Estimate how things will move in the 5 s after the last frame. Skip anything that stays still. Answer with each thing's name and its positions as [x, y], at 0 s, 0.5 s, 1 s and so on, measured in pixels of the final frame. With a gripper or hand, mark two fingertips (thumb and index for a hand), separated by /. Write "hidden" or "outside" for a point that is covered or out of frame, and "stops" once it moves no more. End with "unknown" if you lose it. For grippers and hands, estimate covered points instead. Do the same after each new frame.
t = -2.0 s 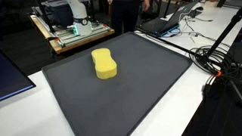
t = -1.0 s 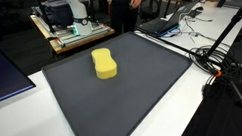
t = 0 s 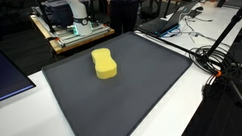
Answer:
thin wooden stick: hidden hidden hidden hidden [129, 8] [128, 16] [130, 22] [131, 28] [131, 37] [135, 46] [133, 52]
human hand on the left: outside outside outside outside [108, 1]/[105, 4] [108, 2]/[105, 5] [111, 2]/[108, 5] [113, 2]/[110, 5] [114, 2]/[111, 5] stops
human hand on the right: outside outside outside [144, 8]/[145, 11] [137, 7]/[139, 9] [133, 8]/[133, 11] outside outside outside [123, 2]/[125, 5] outside
gripper: outside outside outside outside [129, 0]/outside [129, 6]/[130, 6] [130, 7]/[132, 7] [135, 17]/[137, 17] [134, 30]/[135, 31] [139, 39]/[140, 40] [138, 46]/[140, 47]

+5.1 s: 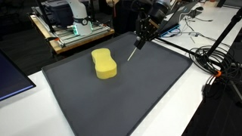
thin wooden stick: [132, 53] [123, 55] [113, 57] [108, 57] [101, 58] [78, 52] [68, 33] [68, 22] [68, 19] [47, 5] hidden
human hand on the left: [116, 3]/[113, 6] [115, 3]/[112, 6] [115, 3]/[112, 6] [113, 3]/[110, 6] [112, 3]/[110, 6] [112, 2]/[109, 5] [110, 2]/[107, 4] [108, 1]/[106, 4] stops
human hand on the right: outside outside outside outside outside [141, 5]/[141, 8] [139, 6]/[139, 9] [138, 7]/[138, 10] [137, 8]/[137, 11] stops
gripper: [137, 46]/[139, 47] [137, 46]/[138, 47] [118, 51]/[120, 52] [111, 50]/[114, 52] [104, 51]/[107, 52] [73, 43]/[77, 45] [56, 26]/[60, 27] [62, 13]/[65, 13] [59, 12]/[63, 12] outside outside

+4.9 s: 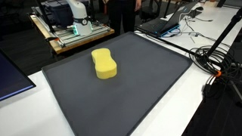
thin wooden stick: hidden hidden hidden [63, 4] [63, 13] [67, 20] [70, 29] [78, 36] [93, 38] [93, 43] [92, 49]
human hand on the right: [136, 8]/[135, 11] [136, 8]/[136, 10] [136, 7]/[136, 10] [136, 7]/[136, 9] [137, 6]/[137, 9] [137, 7]/[137, 9] [139, 6]/[138, 9] [140, 6]/[139, 9] stops
gripper: outside outside outside outside outside [61, 10]/[64, 9] [64, 22]/[66, 21] [67, 28]/[69, 27] [88, 31]/[90, 30] [88, 38]/[90, 37] [90, 45]/[93, 45]

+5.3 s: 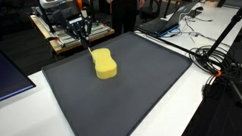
thin wooden stick: [91, 52] [85, 46] [79, 39] [73, 35] [71, 35] [76, 34] [79, 33] [81, 33] [87, 31] [92, 30] [96, 30]
gripper: [86, 46]/[88, 46] [69, 43]/[71, 42] [71, 34]/[73, 33] [63, 30]/[64, 28] [62, 33]/[63, 32] [67, 27]/[69, 25] [72, 29]/[73, 27] [74, 29]/[75, 27] [83, 26]/[84, 25] [89, 22]/[91, 20] [89, 24]/[91, 23]

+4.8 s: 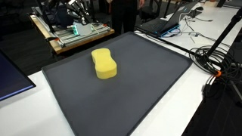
thin wooden stick: [95, 29] [98, 32] [112, 32] [120, 32] [120, 35] [118, 38] [120, 37] [122, 36] [121, 38] [116, 44] [110, 49]
human hand on the left: [112, 1]/[109, 3] [112, 1]/[109, 3] [112, 1]/[110, 3] outside [102, 0]/[100, 2] outside outside outside [114, 2]/[111, 5] stops
gripper: [88, 23]/[90, 22] [94, 24]/[96, 24] [110, 25]/[111, 25] [119, 24]/[119, 24] [122, 29]/[122, 29] [120, 31]/[120, 31] [126, 29]/[125, 29] [126, 30]/[126, 30] [127, 33]/[127, 34] [126, 42]/[126, 43] [118, 45]/[118, 46]

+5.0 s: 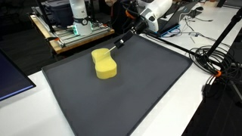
thin wooden stick: [110, 49] [107, 44] [104, 42] [101, 41] [103, 44] [105, 46] [107, 49] [107, 49] [107, 49] [107, 51] [108, 53]
gripper: [118, 45]/[118, 46] [114, 39]/[114, 39] [113, 39]/[113, 39] [108, 38]/[108, 37] [110, 36]/[111, 35] [112, 43]/[113, 42] [110, 44]/[111, 43] [110, 44]/[111, 43] [110, 44]/[111, 43] [112, 47]/[113, 46] [111, 49]/[111, 48]

